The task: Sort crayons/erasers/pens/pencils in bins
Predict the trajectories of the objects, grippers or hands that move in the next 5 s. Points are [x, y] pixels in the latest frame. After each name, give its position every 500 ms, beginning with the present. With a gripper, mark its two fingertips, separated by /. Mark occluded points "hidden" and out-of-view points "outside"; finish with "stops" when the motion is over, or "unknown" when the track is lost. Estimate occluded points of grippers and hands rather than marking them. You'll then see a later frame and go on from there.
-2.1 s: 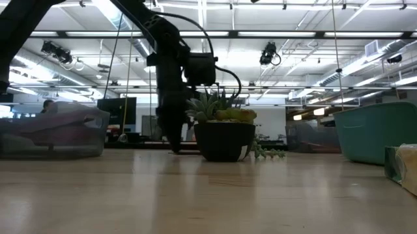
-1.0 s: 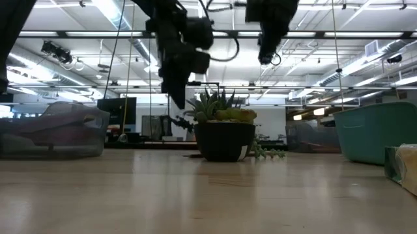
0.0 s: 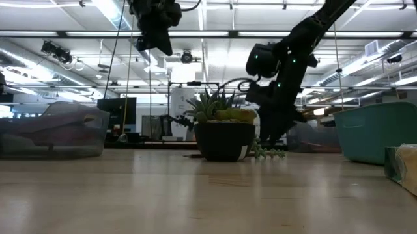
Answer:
pink eraser: hidden hidden hidden hidden hidden hidden hidden [300, 119] [364, 77] hidden hidden
robot's left gripper: [171, 54]/[171, 53] [161, 53]/[161, 52] [161, 53]/[161, 52] [161, 53]/[161, 52] [160, 53]/[160, 53] [156, 53]/[156, 53] [156, 54]/[156, 53] [161, 52]/[161, 51] [175, 47]/[176, 46] [182, 43]/[182, 43] [183, 43]/[183, 42]
robot's right gripper: [262, 142]/[271, 144] [262, 152]/[272, 153] [260, 149]/[272, 151] [261, 146]/[272, 147] [259, 149]/[270, 151] [262, 159]/[273, 159] [271, 159]/[275, 158] [296, 120]/[300, 121] [358, 77]/[362, 79] [395, 68]/[406, 73] [334, 67]/[342, 76]

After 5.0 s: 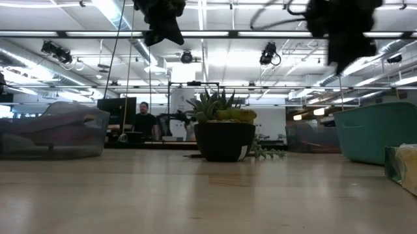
robot's left gripper: [183, 43]/[183, 42] [162, 46]/[163, 44] [164, 62]/[167, 56] [167, 79]/[176, 67] [164, 61]/[172, 49] [151, 42]/[156, 32] [148, 34]/[153, 25] [149, 35]/[154, 26] [149, 33]/[154, 24] [148, 31]/[153, 23] [150, 29]/[155, 21]
robot's right gripper: [334, 67]/[342, 76] [280, 74]/[280, 80] [290, 65]/[288, 71] [276, 92]/[266, 94] [245, 112]/[239, 114] [254, 141]/[247, 141] [252, 149]/[246, 149] [251, 121]/[250, 123] [268, 147]/[271, 148] [265, 127]/[271, 133] [254, 139]/[259, 144]

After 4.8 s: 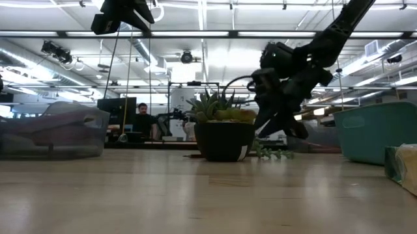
dark red pencil: [220, 155] [220, 155] [220, 155] [221, 155] [228, 155] [228, 155] [228, 155] [228, 155] [228, 155] [219, 155] [218, 155]
robot's right gripper: [253, 129]/[259, 137] [254, 143]/[258, 147] [254, 147]/[256, 149] [252, 151]/[254, 153] [262, 154]/[263, 155] [251, 143]/[253, 144] [245, 143]/[247, 144] [246, 152]/[247, 153] [237, 146]/[238, 147] [254, 153]/[256, 154] [255, 127]/[254, 127]

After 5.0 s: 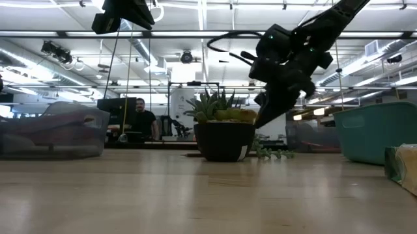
dark red pencil: [218, 155] [218, 155] [218, 155] [219, 155] [245, 154] [284, 154] stops
robot's left gripper: [151, 28]/[154, 23] [151, 28]/[154, 23] [151, 27]/[154, 23] [151, 27]/[154, 23] [151, 27]/[154, 23] [152, 28]/[154, 24] [155, 29]/[157, 26] [165, 18]/[166, 15] stops
robot's right gripper: [255, 127]/[254, 127] [265, 146]/[259, 143] [260, 154]/[256, 152] [269, 166]/[265, 165] [281, 163]/[280, 163] [324, 138]/[324, 138] [327, 131]/[326, 131] [320, 147]/[315, 146] [304, 147]/[299, 145] [312, 150]/[306, 148] [308, 160]/[304, 159]

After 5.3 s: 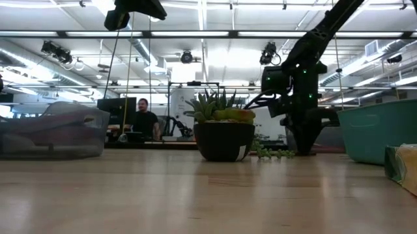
robot's right gripper: [308, 164]/[305, 163] [304, 164]/[303, 164] [301, 158]/[300, 158] [313, 127]/[313, 127] [302, 156]/[298, 155] [292, 145]/[288, 144] [295, 158]/[291, 157] [294, 158]/[293, 158] [286, 132]/[286, 132] [265, 128]/[264, 128] [275, 151]/[271, 149]

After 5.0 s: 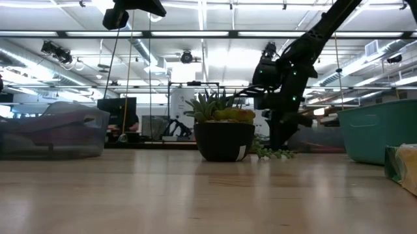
dark red pencil: [278, 153] [285, 153] [292, 154] [297, 154] stops
robot's left gripper: [165, 15]/[166, 13] [165, 15]/[166, 12] [165, 16]/[166, 14] [165, 16]/[166, 14] [166, 18]/[167, 17] [180, 13]/[181, 11] [227, 26]/[229, 20] [260, 59]/[264, 53] [257, 90]/[263, 86] [229, 63]/[232, 61] [202, 33]/[203, 31]
robot's right gripper: [275, 151]/[271, 149] [272, 157]/[268, 156] [297, 158]/[291, 158] [313, 159]/[312, 159] [315, 125]/[315, 125] [311, 104]/[311, 104] [299, 44]/[300, 46] [311, 18]/[311, 22] [315, 18]/[315, 22] [289, 61]/[289, 64] [260, 101]/[261, 103]

